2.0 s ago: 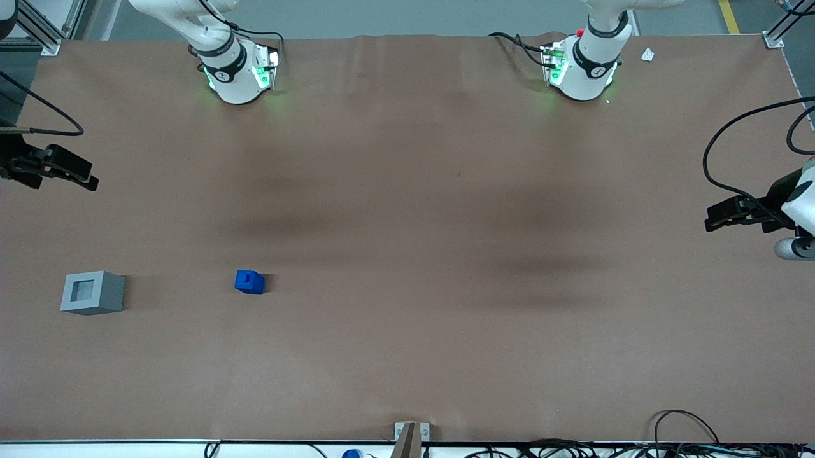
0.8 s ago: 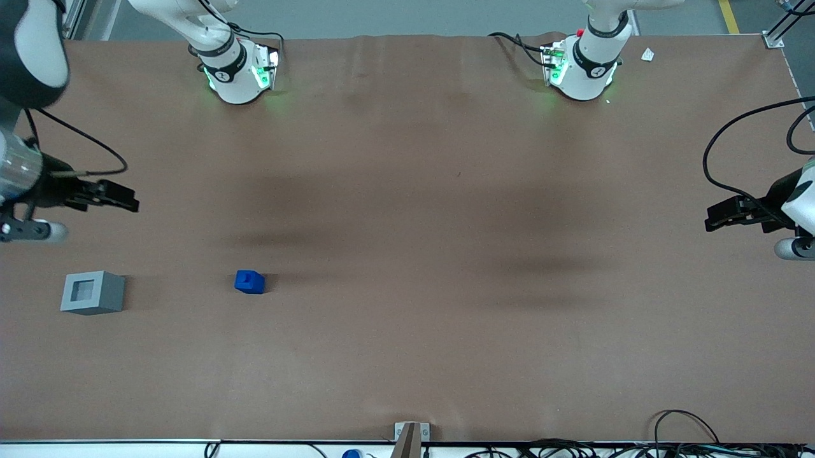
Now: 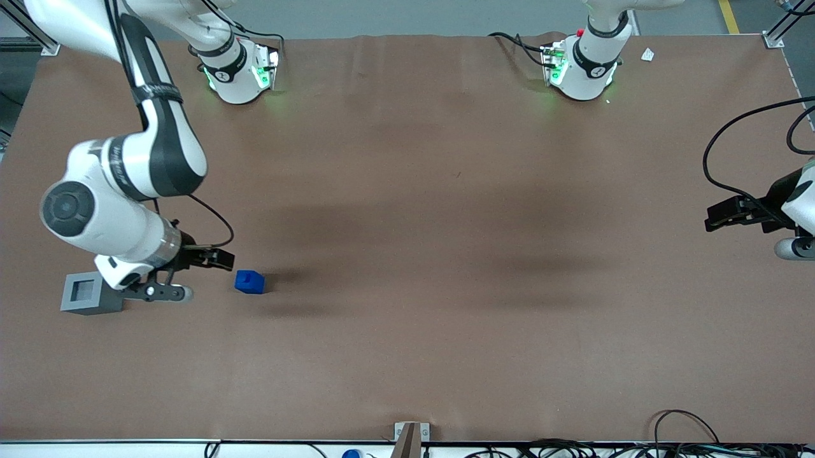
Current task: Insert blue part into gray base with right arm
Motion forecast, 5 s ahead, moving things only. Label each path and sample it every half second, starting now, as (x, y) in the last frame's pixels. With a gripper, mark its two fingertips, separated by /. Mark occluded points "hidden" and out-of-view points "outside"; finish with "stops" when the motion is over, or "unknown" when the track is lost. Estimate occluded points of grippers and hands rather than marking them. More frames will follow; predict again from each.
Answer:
blue part: (250, 281) (250, 281) (250, 281) (250, 281) (250, 282) (248, 283) (219, 289) (155, 290) (106, 284) (89, 283) (80, 284)
gripper: (192, 265)/(231, 266) (221, 282)/(256, 283) (231, 283)/(264, 284) (235, 283)/(263, 284) (240, 283)/(260, 284) (240, 283)/(258, 284) (209, 290)/(228, 291) (140, 292)/(160, 292) (87, 288)/(108, 286) (62, 281)/(83, 279) (57, 283)/(78, 281)

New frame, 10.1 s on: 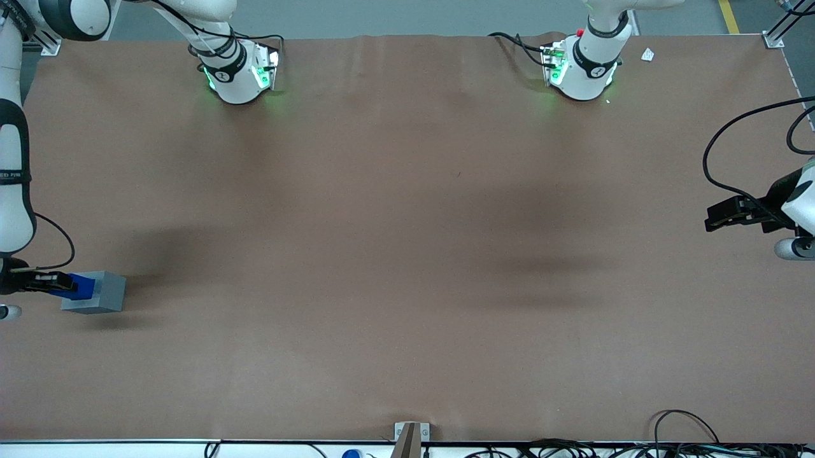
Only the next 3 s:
gripper: (61, 290)/(80, 288) (61, 290)/(81, 288) (62, 291)/(81, 290) (48, 295)/(84, 292) (38, 282)/(80, 278) (63, 244)/(107, 241) (56, 203)/(104, 200)

